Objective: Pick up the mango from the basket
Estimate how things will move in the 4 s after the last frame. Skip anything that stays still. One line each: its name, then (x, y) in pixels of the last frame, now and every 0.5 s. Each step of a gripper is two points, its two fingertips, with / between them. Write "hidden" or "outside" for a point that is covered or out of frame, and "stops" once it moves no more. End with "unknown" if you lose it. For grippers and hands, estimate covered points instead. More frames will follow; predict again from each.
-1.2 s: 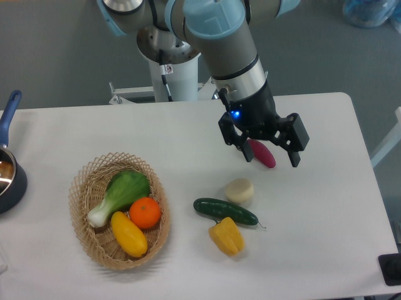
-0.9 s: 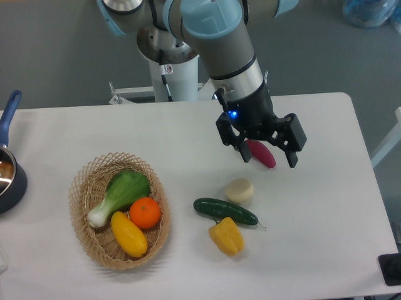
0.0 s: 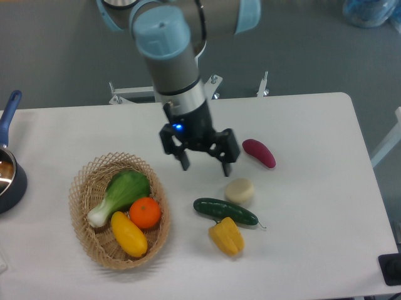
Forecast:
gripper: (239, 170)/(200, 166) (189, 185)/(150, 185) (162, 219)/(123, 226) (159, 230)/(122, 238) (156, 232)/(119, 240) (157, 232)/(122, 241) (154, 236)/(127, 243) (150, 241)/(134, 245) (160, 234)/(143, 235)

